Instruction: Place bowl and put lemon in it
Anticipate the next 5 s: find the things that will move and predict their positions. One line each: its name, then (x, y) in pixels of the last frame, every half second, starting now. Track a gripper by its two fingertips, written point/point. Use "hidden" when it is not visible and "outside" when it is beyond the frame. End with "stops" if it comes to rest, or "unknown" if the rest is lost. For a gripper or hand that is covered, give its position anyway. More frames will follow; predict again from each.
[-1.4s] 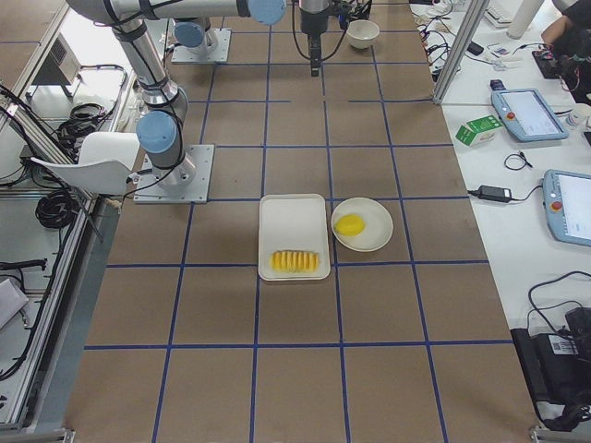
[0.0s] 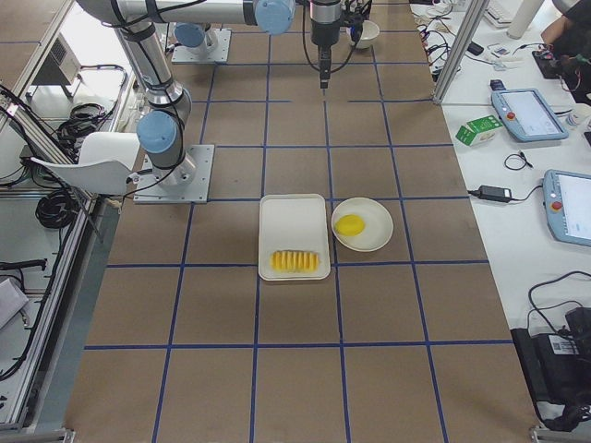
white bowl: (362, 34) (362, 34) (362, 34) (362, 34) (360, 36) (352, 45) (344, 54) (337, 68) (330, 83) stops
yellow lemon: (349, 225) (349, 225) (349, 225) (349, 225) (349, 223) (349, 213) (349, 203) (344, 171) (338, 132) (334, 108) (330, 88)
left gripper: (324, 89)/(324, 80) (339, 123)/(339, 114) (345, 184)/(344, 174) (349, 223)/(347, 211) (351, 235)/(349, 223) (351, 225)/(349, 214) (351, 214)/(349, 204) (345, 183)/(344, 173) (338, 143)/(337, 134) (333, 119)/(333, 110) (329, 98)/(329, 90)
right gripper: outside outside (363, 24)/(363, 18) (363, 28)/(363, 23) (360, 35)/(360, 30) (351, 42)/(352, 37) (342, 48)/(343, 44) (335, 61)/(336, 58) (329, 77)/(329, 74) outside outside

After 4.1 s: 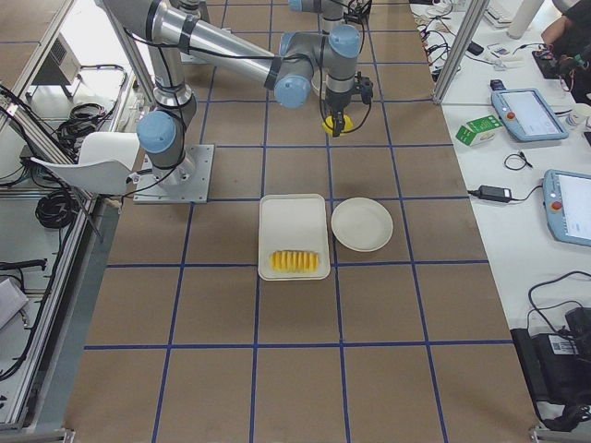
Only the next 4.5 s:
yellow lemon: (337, 125) (333, 104) (330, 84) (327, 71) (327, 78) (328, 85) stops
left gripper: (336, 136)/(336, 126) (332, 115)/(332, 106) (328, 94)/(329, 86) (325, 81)/(326, 73) (325, 86)/(326, 78) (326, 92)/(326, 84) (324, 83)/(324, 76) (320, 67)/(320, 60) (315, 65)/(315, 58) (311, 64)/(311, 56)

